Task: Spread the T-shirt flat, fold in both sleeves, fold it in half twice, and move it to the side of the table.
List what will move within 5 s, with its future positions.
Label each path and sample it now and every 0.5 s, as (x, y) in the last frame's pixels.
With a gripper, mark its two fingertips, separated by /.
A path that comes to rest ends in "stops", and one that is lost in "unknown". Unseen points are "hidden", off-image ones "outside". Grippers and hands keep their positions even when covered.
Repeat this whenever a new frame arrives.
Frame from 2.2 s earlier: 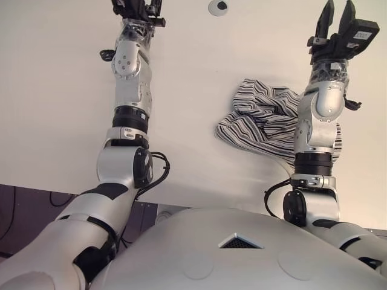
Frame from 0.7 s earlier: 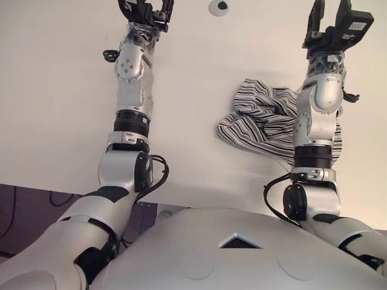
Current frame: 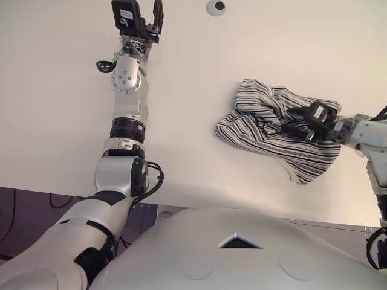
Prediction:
black and white striped T-shirt: (281, 127) (265, 105) (250, 84) (244, 76) (245, 70) (252, 47) (252, 46) (252, 46) (253, 44) (256, 38) (242, 18)
left gripper: (134, 0)/(160, 0) (138, 1)/(163, 4) (141, 2)/(167, 7) (144, 6)/(170, 12) (144, 9)/(170, 14) (157, 14)/(182, 24) (215, 62)/(224, 89) (222, 79)/(225, 98) (222, 80)/(222, 90) (220, 37)/(223, 42) outside
right gripper: (281, 127)/(287, 111) (275, 129)/(282, 112) (270, 131)/(277, 114) (272, 130)/(276, 119) (284, 102)/(284, 100) (307, 0)/(309, 0) (301, 0)/(302, 0) (294, 0)/(296, 0) (290, 0)/(292, 0) (290, 0)/(292, 0) outside

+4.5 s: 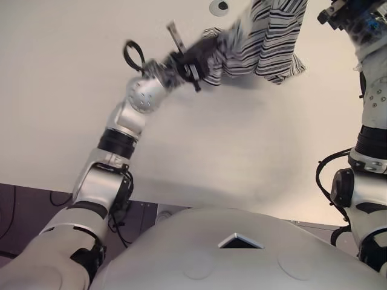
black and white striped T-shirt: (256, 38) (242, 18) (232, 6) (227, 5) (226, 10) (230, 32) (217, 80) (212, 98) (209, 99) (199, 93) (194, 92)
left gripper: (220, 37)/(223, 42) outside outside outside outside outside (168, 127)/(168, 132) (166, 152)/(163, 159) (163, 102)/(163, 117) (147, 90)/(148, 103) (148, 84)/(150, 97)
right gripper: (290, 0)/(292, 0) outside outside outside outside (288, 26)/(290, 25) (253, 136)/(255, 130) (246, 154)/(249, 146) (274, 114)/(279, 102) (265, 113)/(268, 99) (251, 116)/(257, 103)

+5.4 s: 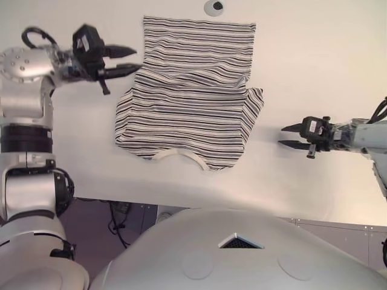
black and white striped T-shirt: (192, 95) (195, 95) (206, 103) (207, 103) (208, 102) (210, 102) (212, 101) (212, 101) (212, 101) (211, 101) (208, 99)
left gripper: (137, 51)/(143, 66) (128, 70)/(134, 80) (122, 98)/(127, 106) (137, 115)/(141, 120) (145, 112)/(146, 116) (163, 105)/(163, 108) (179, 102)/(180, 106) (186, 96)/(190, 103) (185, 69)/(191, 79) (185, 63)/(191, 73) (186, 64)/(192, 74)
right gripper: (278, 141)/(281, 130) (245, 115)/(250, 102) (257, 125)/(264, 113) (255, 107)/(262, 94) (254, 108)/(261, 95) (254, 108)/(261, 95) (254, 108)/(261, 95) (261, 116)/(269, 106) (272, 128)/(280, 124) (263, 126)/(269, 123) (241, 115)/(245, 111)

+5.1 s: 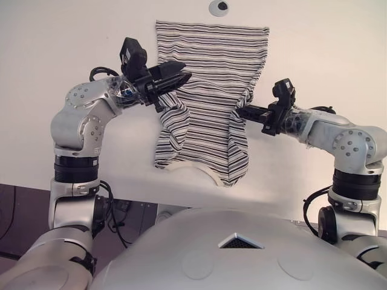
black and white striped T-shirt: (208, 99) (208, 100) (207, 100) (207, 100) (206, 97) (199, 128) (195, 130) (192, 125) (189, 121) (189, 119) (196, 103)
left gripper: (186, 65)/(192, 74) (167, 102)/(171, 116) (147, 139)/(149, 158) (158, 152)/(155, 168) (161, 155)/(158, 161) (145, 185)/(142, 191) (152, 114)/(151, 119) (146, 81)/(148, 86) (137, 63)/(142, 71) (164, 124)/(161, 134) (167, 91)/(164, 100)
right gripper: (236, 112)/(241, 108) (246, 141)/(254, 130) (256, 170)/(266, 152) (237, 178)/(239, 158) (226, 167)/(225, 160) (264, 193)/(262, 187) (260, 120)/(263, 115) (249, 89)/(255, 83) (241, 77)/(247, 68) (230, 115)/(229, 105) (238, 108)/(239, 97)

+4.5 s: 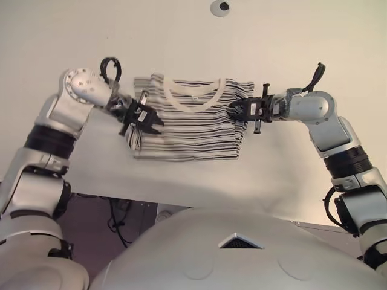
black and white striped T-shirt: (189, 119) (196, 103) (197, 93) (195, 87) (195, 87) (195, 90) (195, 93) (201, 111) (198, 117) (189, 114) (187, 109)
left gripper: (164, 124)/(161, 134) (167, 91)/(164, 100) (158, 85)/(157, 97) (142, 97)/(146, 113) (152, 107)/(155, 121) (178, 116)/(180, 125) (204, 125)/(204, 129) (195, 142)/(195, 147) (178, 143)/(178, 147) (155, 134)/(155, 137) (146, 113)/(146, 116)
right gripper: (230, 115)/(229, 105) (238, 108)/(239, 97) (245, 117)/(248, 103) (250, 135)/(256, 119) (247, 139)/(252, 125) (238, 133)/(239, 123) (229, 128)/(226, 122) (247, 144)/(246, 137) (245, 128)/(245, 120) (229, 90)/(232, 82) (216, 75)/(220, 68)

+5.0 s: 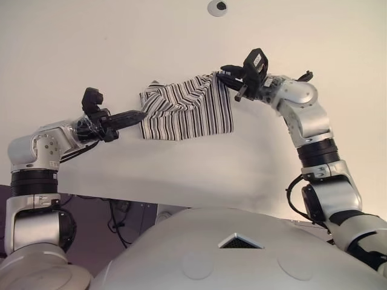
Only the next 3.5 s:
black and white striped T-shirt: (187, 109) (187, 109) (187, 108) (185, 104) (213, 86) (259, 59) (286, 48) (299, 47)
left gripper: (146, 113)/(146, 116) (166, 91)/(166, 100) (174, 98)/(176, 107) (152, 92)/(155, 98) (130, 57)/(138, 60) (117, 16)/(134, 17) (116, 0)/(136, 0) (124, 0)/(144, 0)
right gripper: (216, 75)/(220, 68) (206, 106)/(209, 95) (201, 124)/(204, 111) (200, 127)/(203, 114) (228, 107)/(230, 95) (274, 75)/(276, 65) (308, 39)/(317, 33) (333, 0)/(357, 0)

